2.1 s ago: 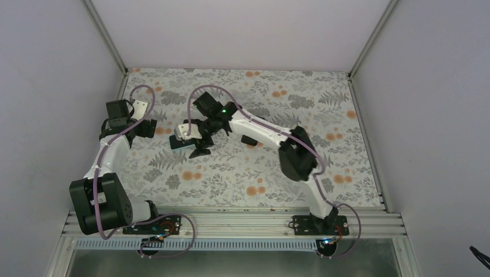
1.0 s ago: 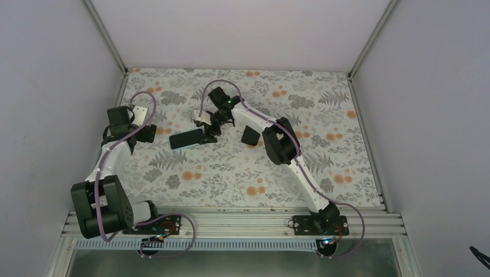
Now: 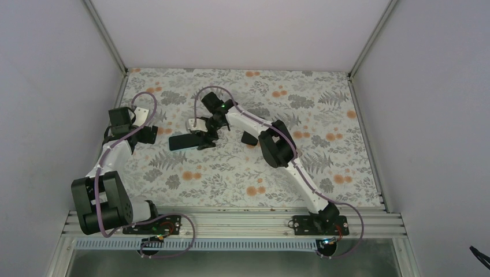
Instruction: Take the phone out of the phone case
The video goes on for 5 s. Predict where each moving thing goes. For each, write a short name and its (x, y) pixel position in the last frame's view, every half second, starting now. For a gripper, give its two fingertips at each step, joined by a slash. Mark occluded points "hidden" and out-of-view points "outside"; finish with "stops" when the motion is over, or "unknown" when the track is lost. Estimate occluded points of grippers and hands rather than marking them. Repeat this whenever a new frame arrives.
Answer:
black phone: (186, 141) (188, 146) (197, 139) (196, 135) (192, 131) (191, 129) (195, 132) (199, 136) (204, 134) stops
light blue phone case: (186, 142) (188, 147) (197, 140) (196, 135) (192, 132) (191, 129) (195, 133) (199, 136) (204, 134) stops
robot's left gripper: (131, 123)/(154, 130) (135, 123)/(158, 131) (160, 117)/(174, 128) (172, 124)/(180, 130) (178, 127)/(185, 130) (183, 128)/(184, 128) (185, 128)/(185, 128) (189, 130)/(189, 131) (196, 127)/(196, 128) stops
robot's right gripper: (199, 150)/(195, 133) (200, 153)/(197, 139) (209, 149)/(207, 132) (210, 146)/(209, 128) (205, 141)/(204, 122) (205, 139)/(204, 120) (206, 140)/(204, 121) (209, 142)/(207, 119) (233, 134)/(229, 113) (232, 140)/(230, 121) (230, 135)/(229, 117)

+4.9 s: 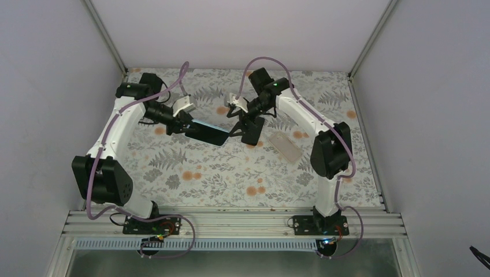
black phone: (207, 133) (207, 133) (207, 134) (208, 136) (211, 142) (212, 143) (212, 143) (211, 142) (209, 138) (207, 135) (207, 134)
light blue phone case: (207, 132) (207, 132) (207, 133) (208, 135) (211, 142) (212, 142) (212, 142) (211, 141) (209, 137) (207, 134) (207, 133)
robot's left gripper: (199, 127)/(199, 129) (198, 127)/(198, 129) (200, 129)/(201, 131) (202, 131)/(202, 134) (204, 137)/(204, 139) (205, 137)/(205, 139) (205, 137)/(205, 139) (205, 137)/(205, 139) (204, 136)/(204, 138) (202, 130)/(203, 132) (202, 131)/(202, 133)
robot's right gripper: (230, 135)/(229, 117) (229, 133)/(228, 115) (232, 136)/(228, 120) (233, 139)/(229, 123) (240, 136)/(237, 120) (238, 149)/(233, 131) (236, 145)/(231, 128) (238, 149)/(232, 133) (235, 145)/(232, 130) (232, 135)/(233, 119) (230, 130)/(232, 114)

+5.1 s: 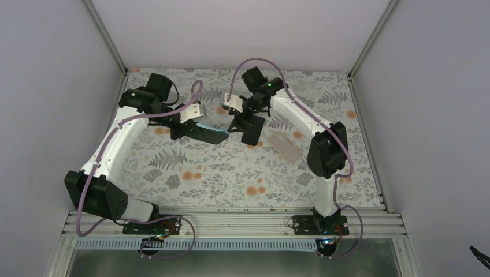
black phone: (207, 134) (206, 134) (203, 131) (206, 135) (205, 130) (203, 131) (209, 121) (212, 94) (213, 75) (214, 57) (215, 55)
light blue phone case: (207, 133) (206, 133) (203, 131) (206, 134) (205, 129) (203, 130) (209, 121) (213, 93) (214, 75) (215, 57) (215, 55)
robot's left gripper: (202, 131)/(202, 133) (203, 131)/(203, 134) (203, 125)/(203, 128) (204, 128)/(204, 131) (203, 122)/(203, 124) (201, 112)/(203, 128) (188, 87)/(196, 115) (178, 69)/(197, 94) (202, 62)/(222, 86) (207, 64)/(227, 86) (207, 62)/(228, 83)
robot's right gripper: (230, 130)/(232, 113) (229, 134)/(231, 116) (215, 135)/(217, 116) (213, 138)/(210, 121) (211, 129)/(210, 122) (206, 129)/(206, 128) (216, 119)/(215, 118) (219, 92)/(220, 91) (220, 71)/(221, 70) (223, 63)/(223, 63) (224, 61)/(225, 60)

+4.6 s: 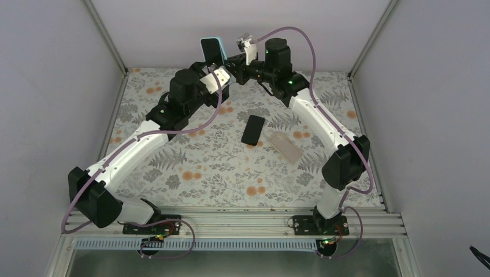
black phone: (214, 56) (215, 55) (215, 54) (217, 55) (216, 58) (219, 60) (222, 57) stops
light blue phone case: (215, 56) (216, 55) (216, 54) (218, 55) (217, 58) (219, 60) (223, 57) stops
robot's left gripper: (207, 64)/(227, 85) (207, 62)/(229, 83) (206, 61)/(228, 80) (197, 64)/(218, 76) (199, 69)/(219, 79) (196, 72)/(219, 80) (217, 72)/(240, 90) (216, 74)/(235, 93) (212, 71)/(231, 89) (207, 66)/(228, 83) (206, 65)/(227, 82)
robot's right gripper: (223, 62)/(223, 62) (224, 61)/(225, 60) (224, 60)/(225, 59) (225, 60)/(226, 59) (223, 61)/(224, 61) (225, 74)/(226, 73) (229, 62)/(230, 62) stops

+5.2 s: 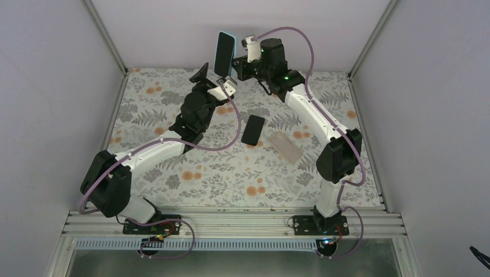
robot's left gripper: (208, 64)/(228, 81) (210, 63)/(230, 80) (208, 61)/(229, 77) (206, 58)/(228, 72) (205, 58)/(222, 65) (213, 64)/(225, 68) (216, 64)/(224, 67) (219, 64)/(224, 66) (223, 63)/(225, 64) (225, 66)/(226, 67) (225, 69)/(226, 70)
robot's right gripper: (233, 61)/(234, 61) (233, 61)/(233, 61) (232, 62)/(233, 61) (232, 58)/(233, 58) (229, 54)/(230, 54) (230, 61)/(231, 61) (228, 61)/(229, 61) (229, 60)/(230, 60) (232, 59)/(232, 59) (233, 61)/(234, 61) (246, 62)/(247, 62)

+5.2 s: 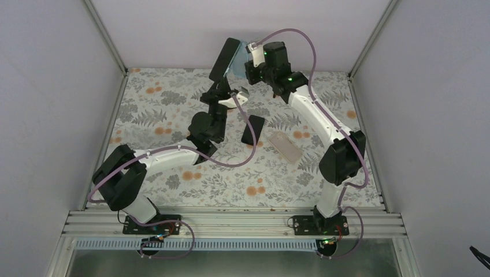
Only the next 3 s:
black phone: (224, 60) (211, 99) (202, 121) (201, 134) stops
light blue phone case: (238, 60) (248, 112) (258, 155) (258, 168) stops
robot's left gripper: (222, 74)/(224, 75) (209, 109)/(210, 110) (200, 133)/(200, 134) (201, 138)/(202, 141) (213, 136)/(215, 159) (165, 85)/(185, 104) (131, 89)/(158, 98)
robot's right gripper: (248, 64)/(249, 64) (257, 115)/(258, 114) (265, 154)/(266, 154) (267, 172)/(270, 168) (266, 164)/(275, 148) (275, 118)/(293, 99) (310, 108)/(339, 106)

